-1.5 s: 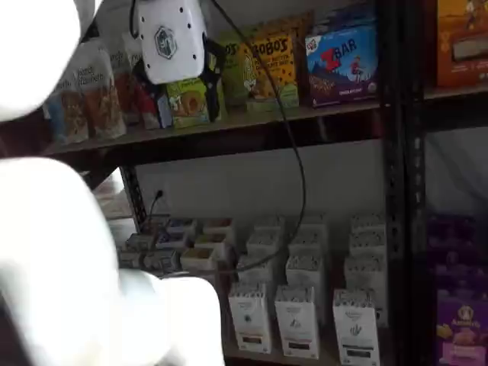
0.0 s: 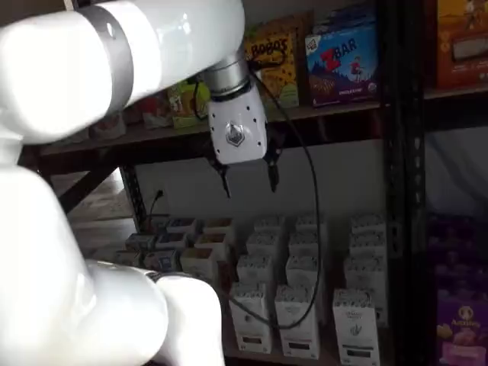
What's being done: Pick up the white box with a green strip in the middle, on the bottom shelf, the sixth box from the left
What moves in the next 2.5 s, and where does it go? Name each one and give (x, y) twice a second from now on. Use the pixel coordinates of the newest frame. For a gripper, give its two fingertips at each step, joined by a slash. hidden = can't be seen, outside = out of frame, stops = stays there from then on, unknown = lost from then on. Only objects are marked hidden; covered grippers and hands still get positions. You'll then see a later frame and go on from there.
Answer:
gripper: (232, 189)/(272, 184) (253, 228)/(290, 225) (259, 254)/(295, 253) (262, 275)/(295, 273) (268, 287)/(299, 285) (284, 294)/(314, 293)

